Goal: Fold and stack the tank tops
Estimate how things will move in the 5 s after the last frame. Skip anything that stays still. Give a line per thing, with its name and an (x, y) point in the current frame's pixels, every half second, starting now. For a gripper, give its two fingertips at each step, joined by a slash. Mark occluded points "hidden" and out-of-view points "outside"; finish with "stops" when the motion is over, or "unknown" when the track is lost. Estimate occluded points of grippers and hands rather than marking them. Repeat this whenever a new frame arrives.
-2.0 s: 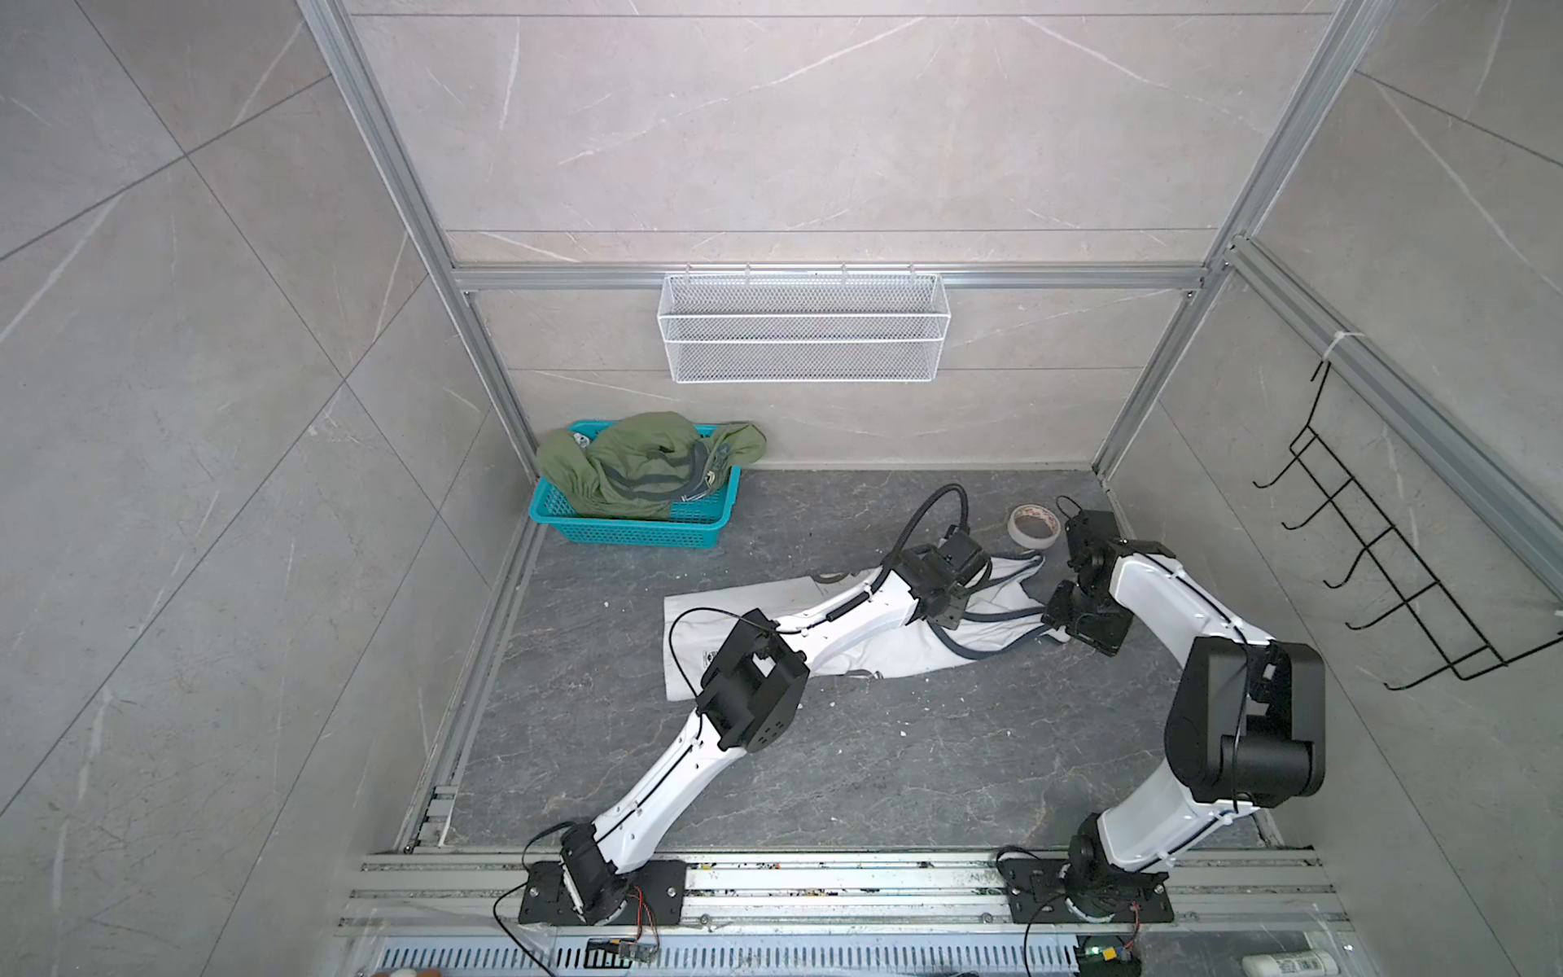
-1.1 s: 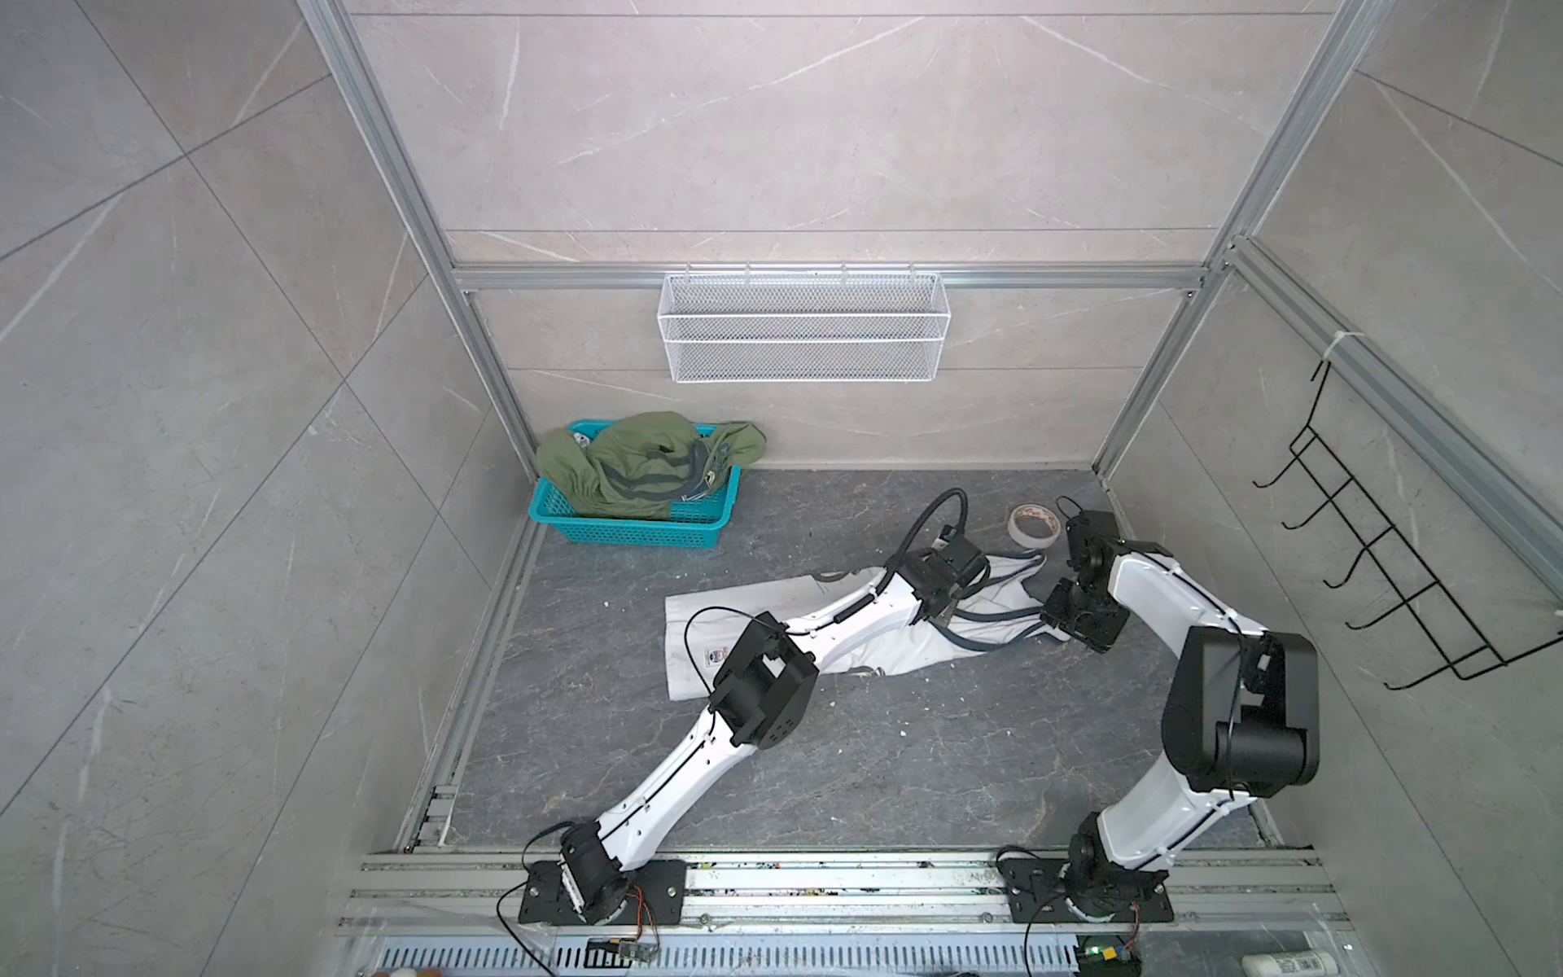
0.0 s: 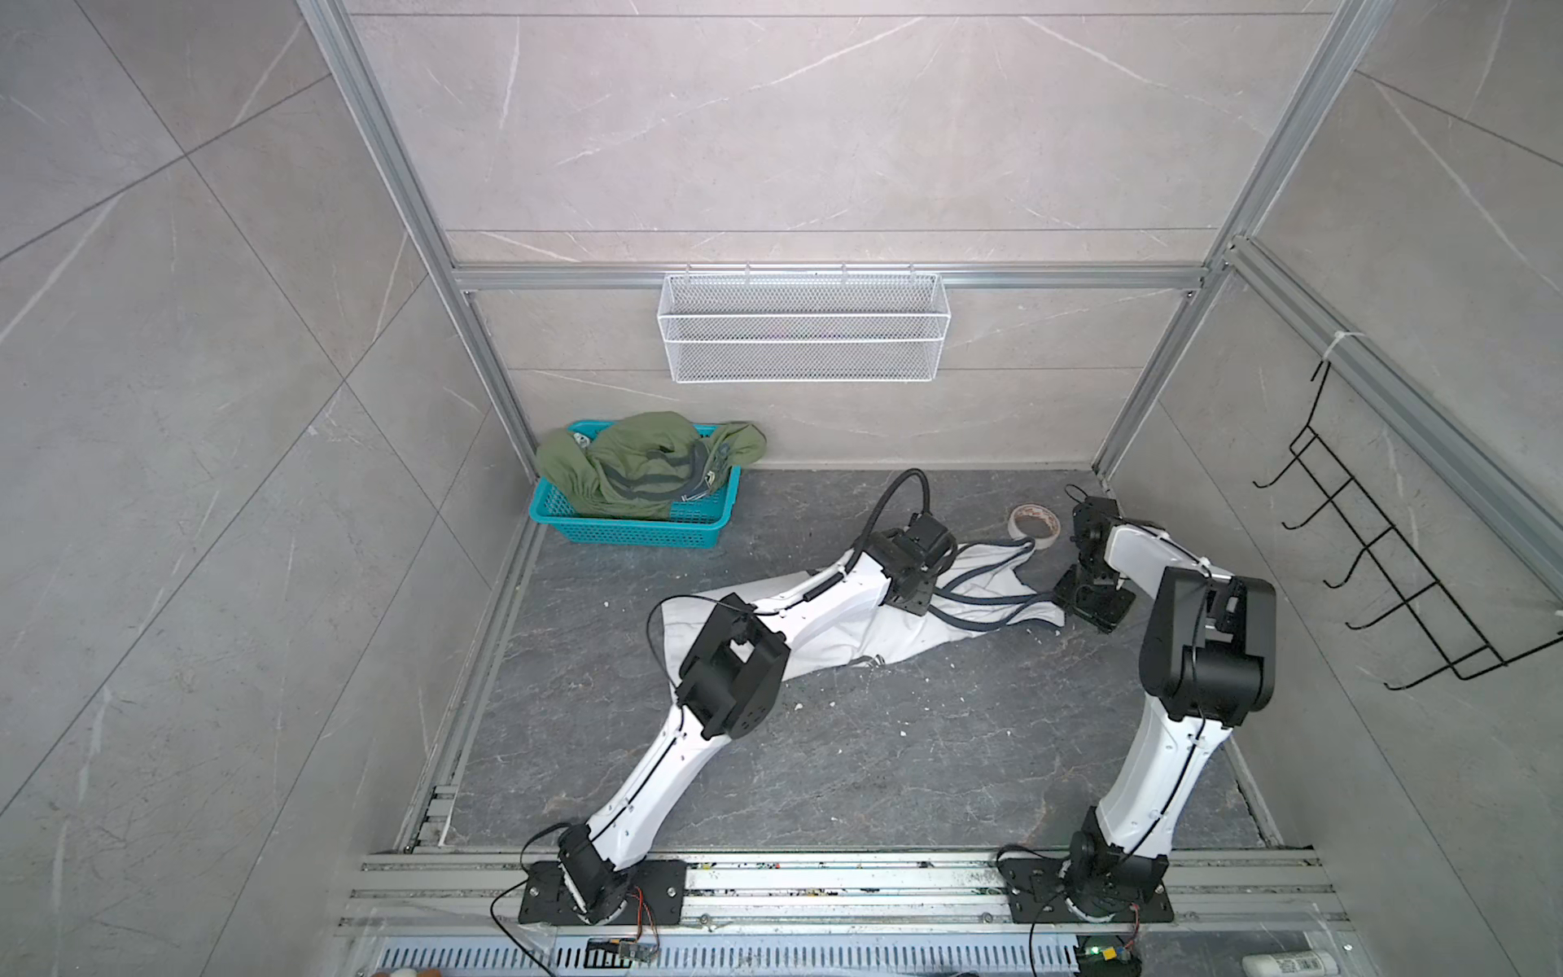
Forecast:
white tank top with navy trim: (855, 618) (855, 618) (855, 618) (855, 618) (859, 618) (862, 618) (839, 634) (811, 655) (793, 669) stops
robot's left gripper: (895, 579)/(925, 588) (802, 621)/(835, 622) (716, 664)/(748, 657) (696, 671)/(728, 662) (693, 657)/(725, 649) (734, 655)/(764, 654) (745, 758)/(778, 764) (712, 825)/(748, 830) (734, 753)/(770, 755) (698, 742)/(731, 737) (698, 785)/(731, 783)
robot's right gripper: (1072, 614)/(1101, 630) (1048, 621)/(1076, 640) (1059, 614)/(1088, 630) (1067, 617)/(1100, 632) (1058, 583)/(1090, 604) (985, 595)/(1015, 610) (927, 594)/(960, 600) (874, 555)/(905, 557) (892, 540)/(926, 543) (865, 579)/(900, 582) (866, 586)/(898, 589)

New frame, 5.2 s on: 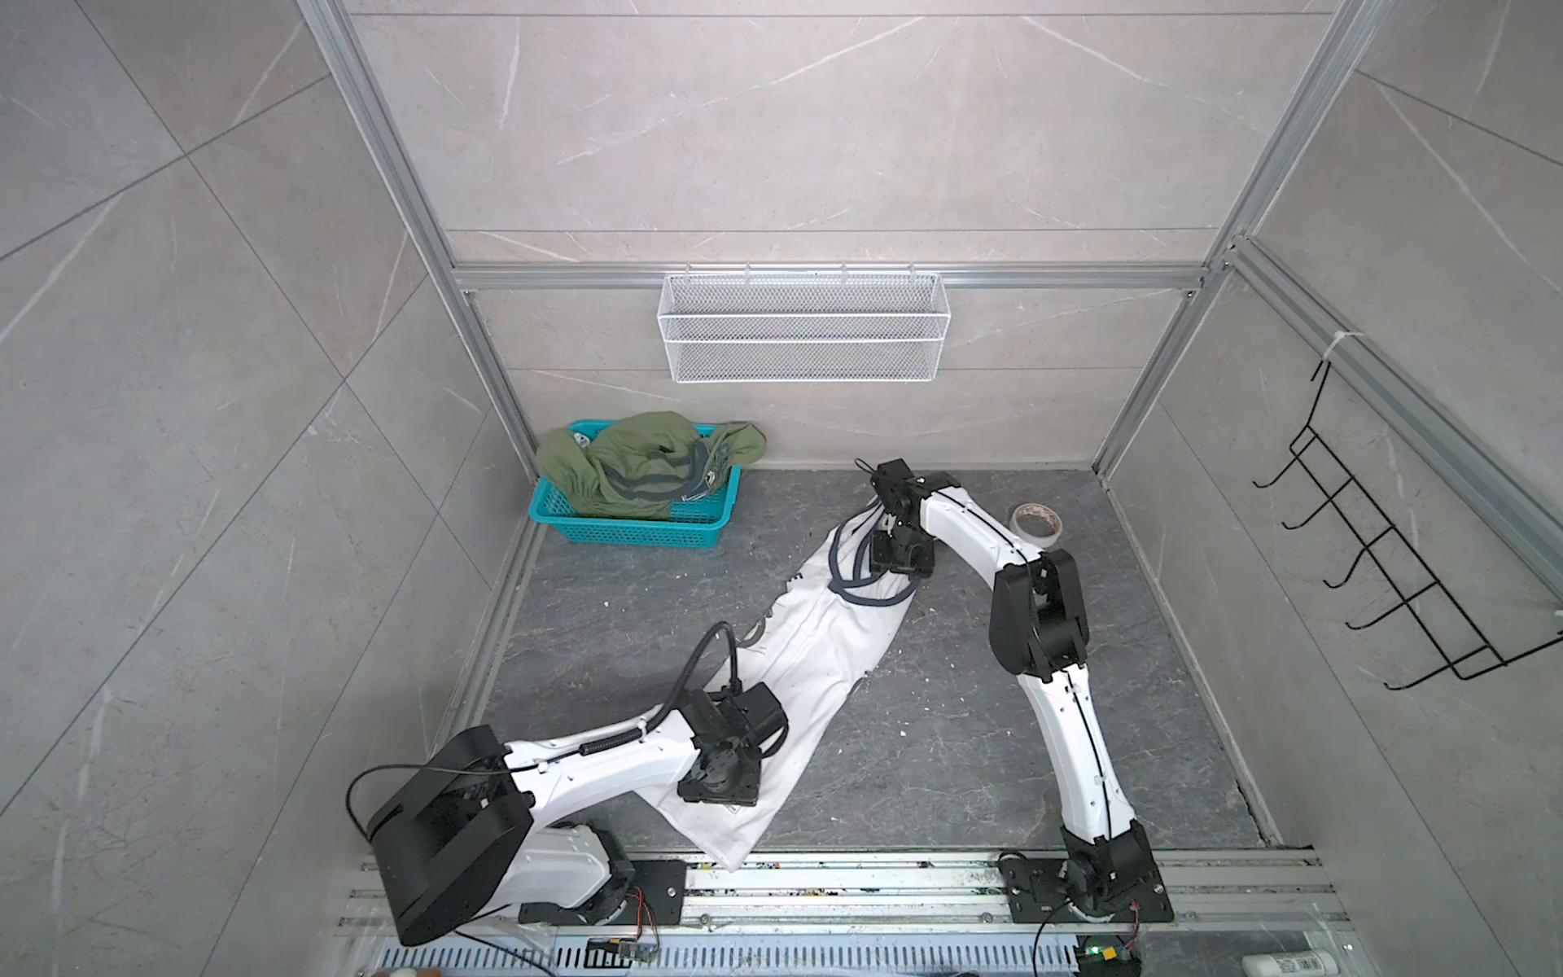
white tank top with navy trim: (791, 681) (813, 679) (835, 677) (849, 671) (852, 667) (852, 666) (851, 665) (850, 665) (850, 664) (844, 634) (838, 600)
robot's left gripper: (715, 792)/(748, 793) (813, 796)/(848, 806) (762, 766)/(796, 770) (808, 798)/(840, 805) (832, 796)/(865, 804) (790, 780)/(822, 781) (784, 826)/(824, 822) (805, 839)/(838, 834) (824, 840)/(831, 839) (828, 773)/(829, 773) (811, 646)/(811, 646)
robot's right gripper: (877, 574)/(909, 576) (871, 536)/(904, 540) (875, 573)/(914, 575) (844, 604)/(879, 606) (830, 576)/(866, 578) (911, 643)/(952, 646) (947, 786)/(983, 801) (936, 813)/(963, 829) (931, 821)/(937, 824) (910, 758)/(911, 758) (889, 631)/(890, 632)

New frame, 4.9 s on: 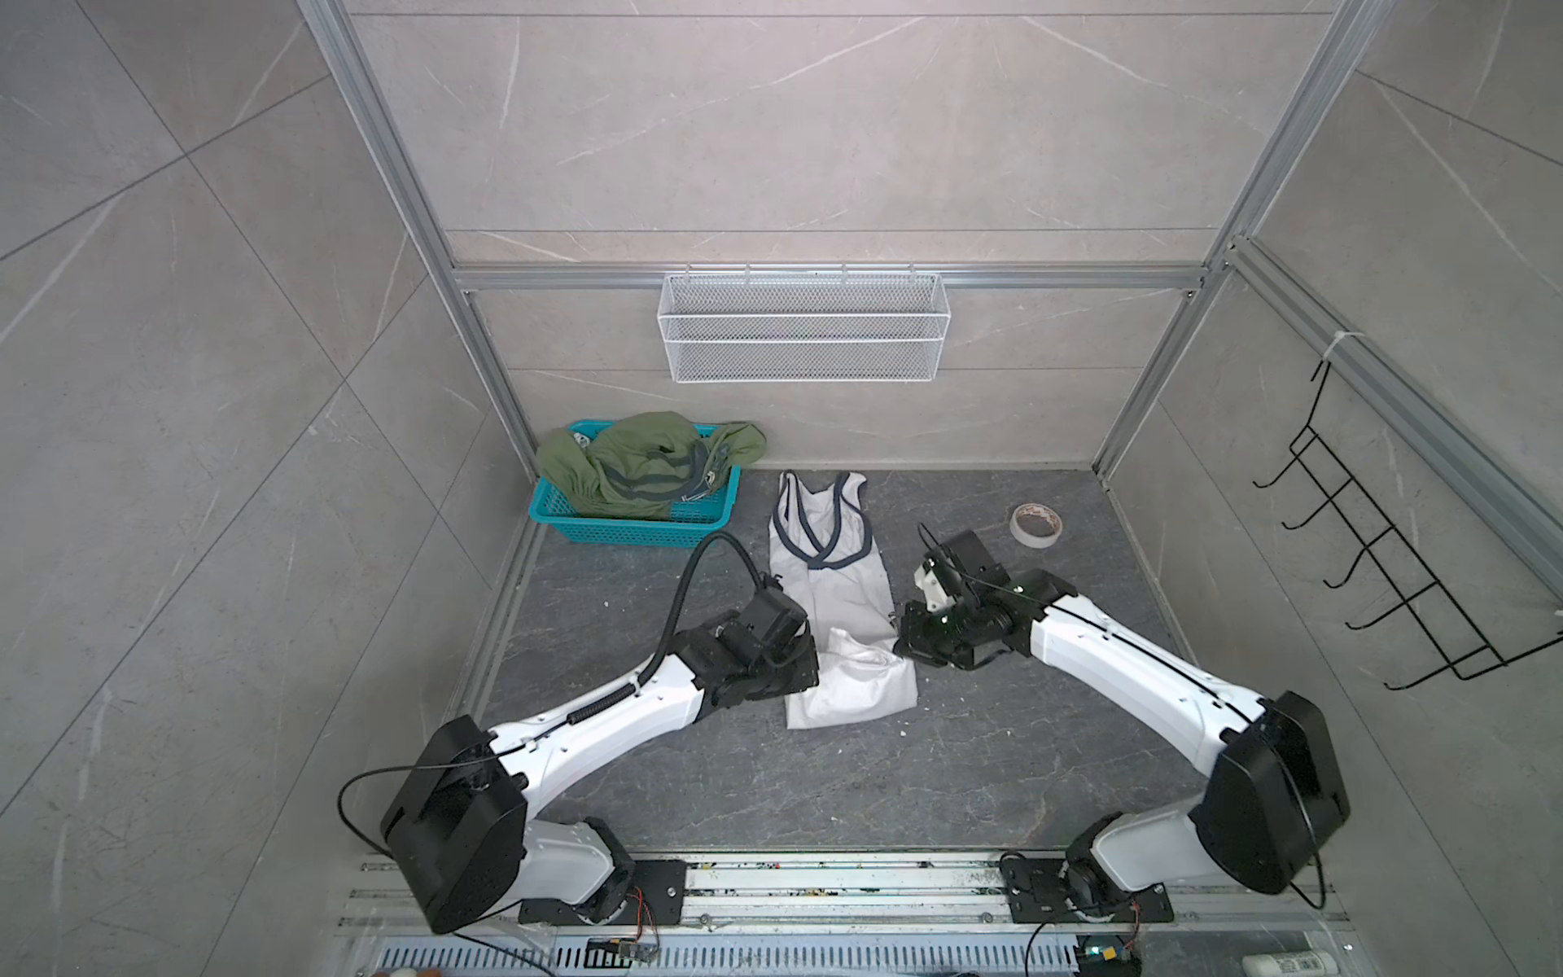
robot's left gripper: (811, 669)/(811, 669) (804, 605)/(804, 605) (794, 583)/(796, 582) (768, 570)/(794, 561) (804, 587)/(827, 582) (810, 574)/(833, 569) (810, 574)/(833, 568) (789, 567)/(824, 558) (759, 680)/(790, 669) (786, 698)/(814, 689) (801, 690)/(808, 688)
robot's right gripper: (896, 652)/(897, 652) (874, 588)/(875, 589) (866, 565)/(867, 566) (871, 572)/(899, 576) (866, 604)/(892, 608) (879, 627)/(894, 631) (893, 643)/(914, 649) (903, 652)/(936, 663) (890, 680)/(912, 687) (894, 689)/(915, 694) (894, 687)/(899, 688)

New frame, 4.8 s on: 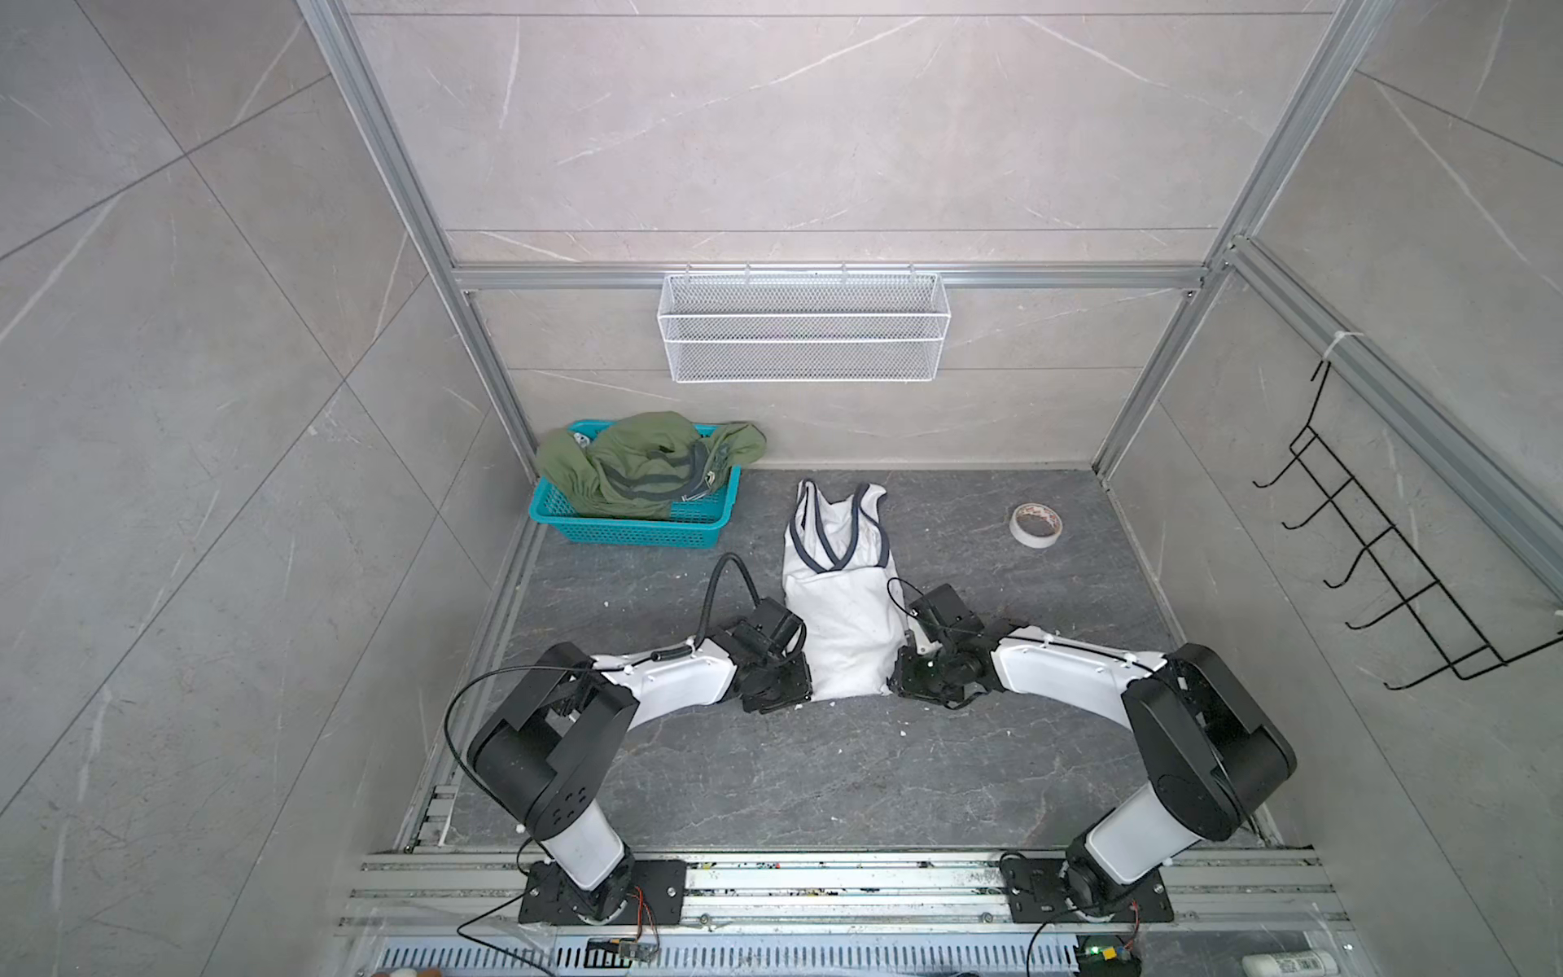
robot's left gripper: (793, 696)/(813, 690) (798, 686)/(799, 686) (799, 683)/(800, 683) (804, 645)/(804, 645) (810, 570)/(810, 570) (804, 528)/(804, 528) (812, 516)/(818, 511) (783, 512)/(812, 499) (824, 528)/(847, 520) (825, 524)/(850, 515) (771, 505)/(805, 493)
robot's right gripper: (890, 687)/(906, 690) (904, 687)/(906, 687) (910, 704)/(911, 704) (917, 681)/(918, 682) (914, 611)/(915, 612) (892, 550)/(893, 551) (885, 536)/(895, 540) (886, 541)/(920, 547) (862, 546)/(888, 550) (878, 539)/(904, 544) (862, 528)/(914, 529)

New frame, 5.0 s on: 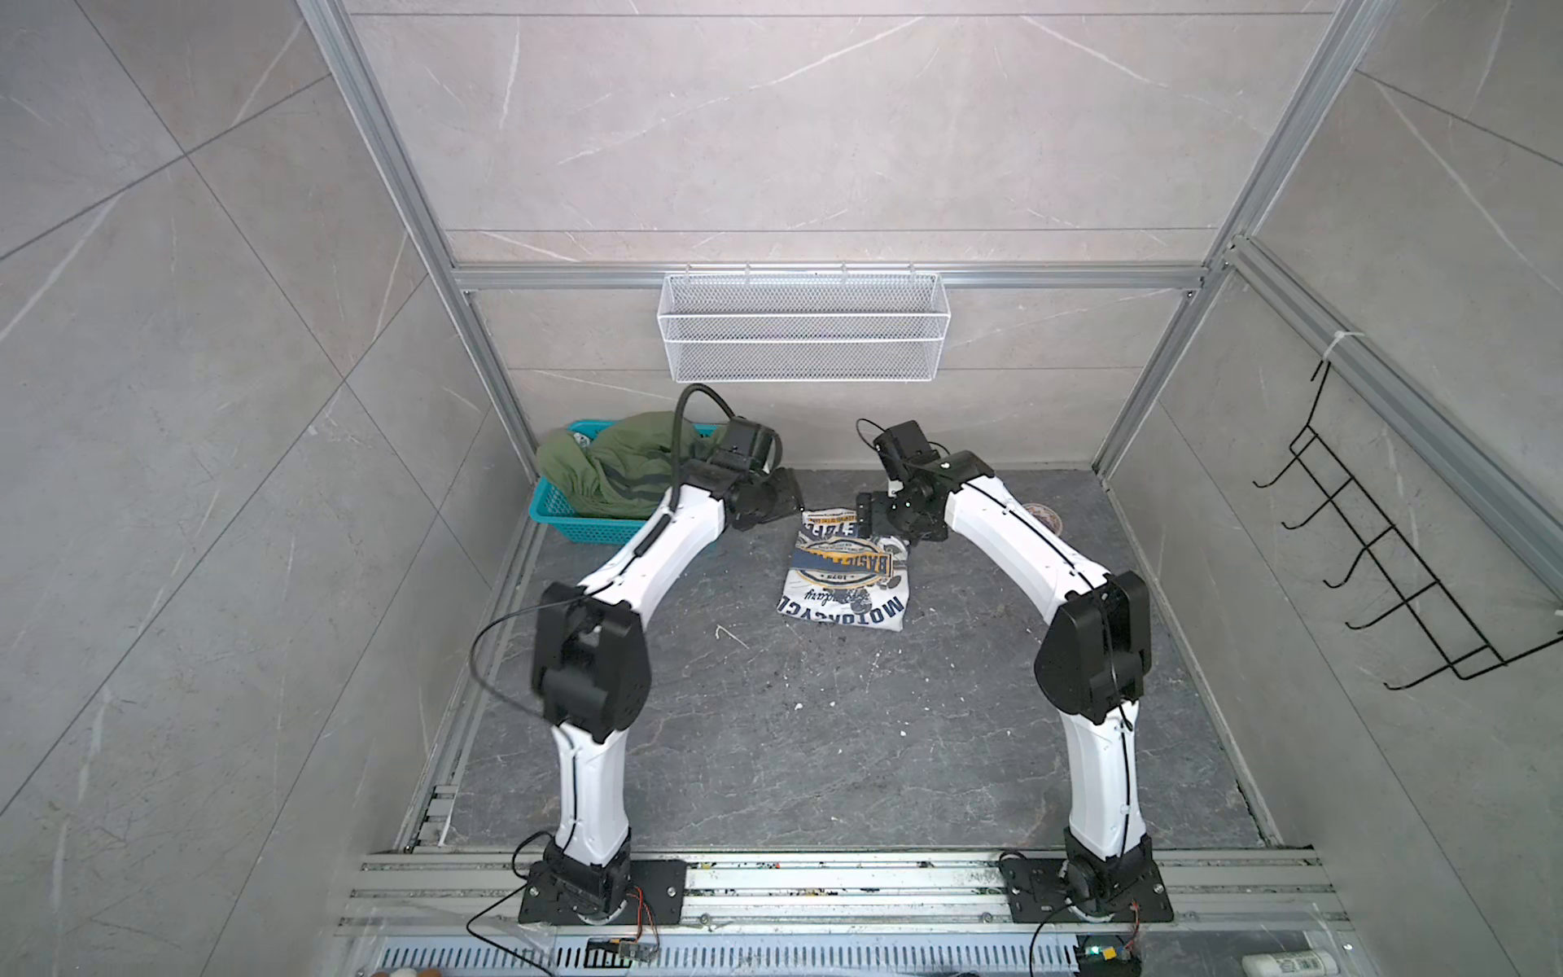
white tank top with navy trim: (845, 572) (845, 572) (933, 545) (952, 546) (966, 547) (974, 547) stops
green tank top: (645, 464) (645, 464) (645, 464) (645, 464) (645, 464) (645, 464) (645, 464) (645, 464) (645, 464) (637, 458) (615, 439)
robot's left gripper: (771, 505)/(805, 493) (690, 591)/(728, 576) (671, 606)/(710, 589) (662, 608)/(700, 590) (635, 598)/(679, 578) (626, 574)/(675, 553) (593, 500)/(630, 471) (596, 486)/(627, 464) (617, 491)/(629, 483) (610, 455)/(611, 454) (583, 354)/(583, 354)
robot's right gripper: (862, 528)/(914, 529) (826, 594)/(879, 586) (941, 569)/(995, 566) (967, 542)/(1026, 542) (907, 554)/(959, 552) (938, 559)/(990, 562) (904, 552)/(960, 556) (901, 619)/(956, 624) (895, 656)/(949, 663) (900, 652)/(954, 660) (911, 657)/(966, 666)

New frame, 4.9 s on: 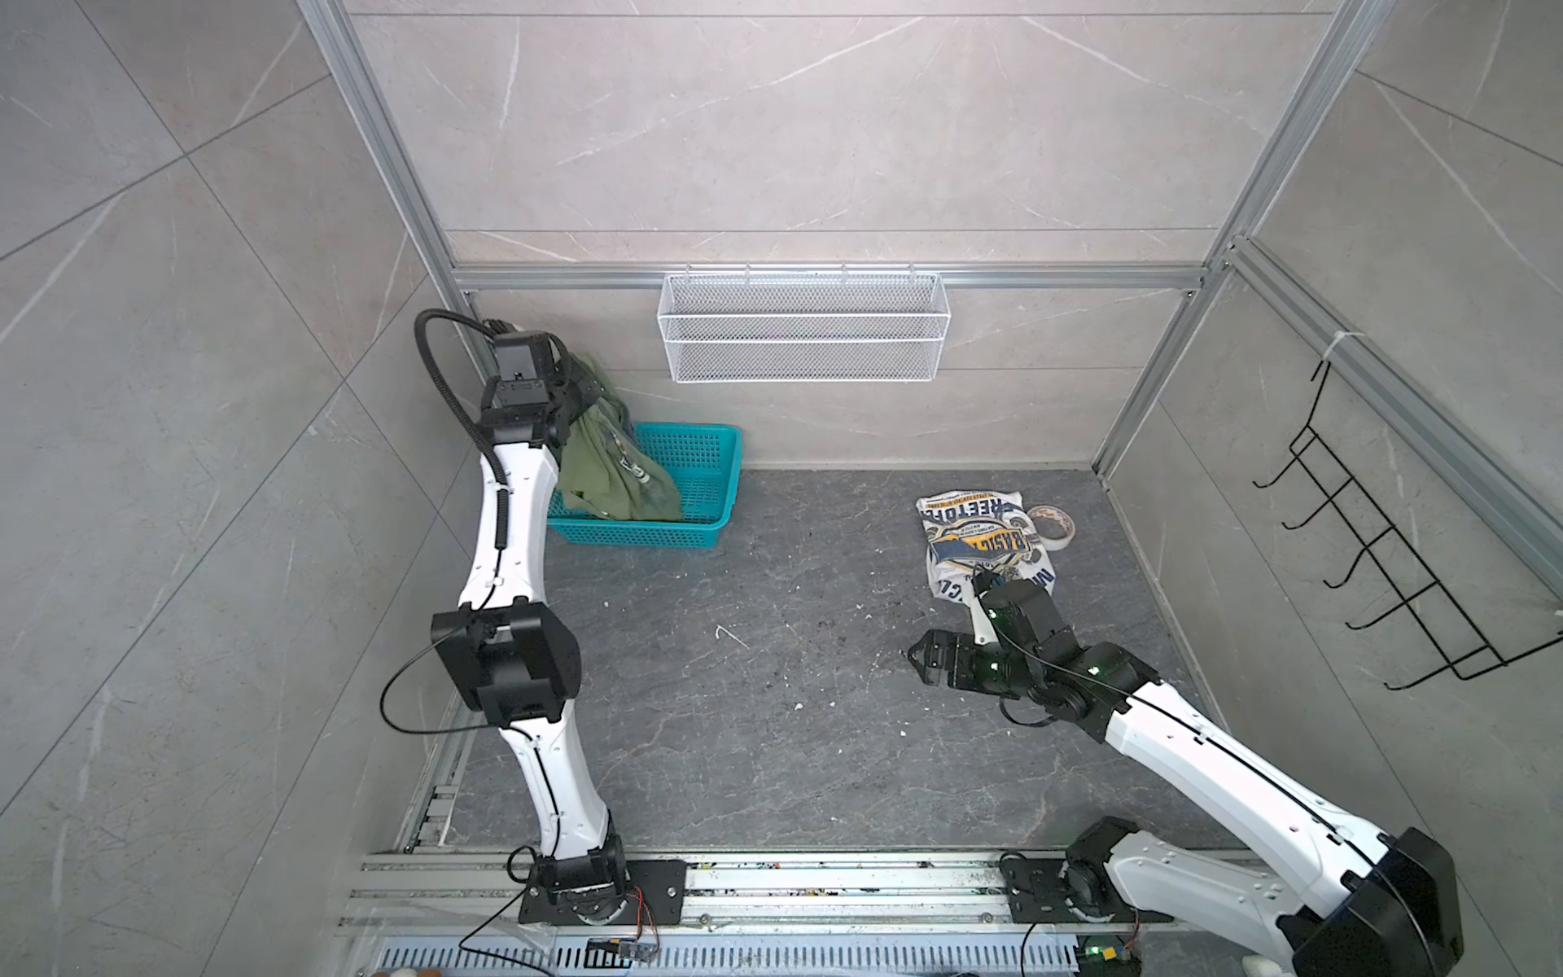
green tank top: (603, 445) (664, 415) (754, 560) (808, 647) (808, 647) (808, 647) (804, 643) (801, 617) (828, 654) (835, 667) (838, 667)
robot's left gripper: (583, 371)/(584, 371) (645, 323)/(646, 322) (780, 508)/(791, 505) (703, 624)/(739, 608) (683, 662)/(710, 639) (699, 661)/(713, 649) (697, 643)/(697, 643) (627, 545)/(627, 545) (658, 720)/(660, 718) (639, 626)/(670, 601) (650, 632)/(680, 608)
robot's right gripper: (910, 655)/(964, 664) (916, 659)/(970, 668) (928, 649)/(985, 659) (896, 677)/(949, 685) (847, 662)/(887, 662) (862, 670)/(884, 670) (908, 642)/(909, 642) (1021, 540)/(1023, 540) (1014, 705)/(1019, 706) (1006, 676)/(1047, 691) (921, 654)/(949, 666)

